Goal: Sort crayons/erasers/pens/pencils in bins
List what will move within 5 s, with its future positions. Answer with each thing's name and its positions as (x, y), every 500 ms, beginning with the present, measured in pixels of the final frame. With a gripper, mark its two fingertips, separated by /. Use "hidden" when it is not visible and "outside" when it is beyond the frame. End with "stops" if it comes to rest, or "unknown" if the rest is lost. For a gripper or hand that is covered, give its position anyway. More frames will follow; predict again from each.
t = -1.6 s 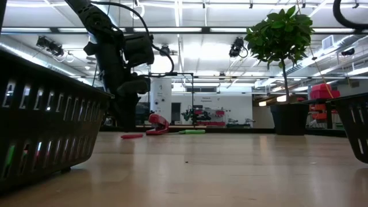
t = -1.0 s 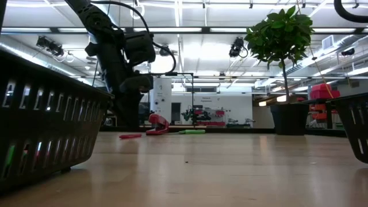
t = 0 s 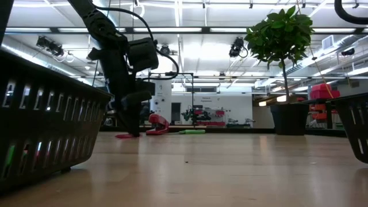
red pen: (129, 136) (154, 110) (178, 83) (196, 33) (250, 10) hidden hidden hidden hidden hidden hidden
robot's left gripper: (131, 141)/(134, 142) (139, 136)/(139, 136) (181, 95)/(181, 94) (202, 20)/(200, 19) outside outside outside outside (340, 17)/(346, 8) (232, 53)/(232, 52) (151, 35)/(151, 35)
robot's right gripper: outside outside outside outside outside outside outside outside outside outside (314, 7)/(314, 7)

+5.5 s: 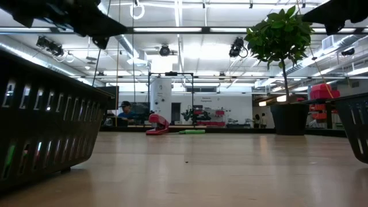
robot's left gripper: (127, 27)/(127, 27) (112, 49)/(112, 49) (111, 50)/(110, 50) (112, 63)/(112, 63) (111, 51)/(110, 50) (109, 46)/(109, 46) (97, 48)/(97, 48) (98, 54)/(97, 52) stops
robot's right gripper: (304, 20)/(304, 20) (299, 33)/(298, 33) (288, 37)/(288, 37) (282, 68)/(282, 69) (283, 54)/(283, 54) (284, 41)/(284, 41) (286, 45)/(286, 45) stops

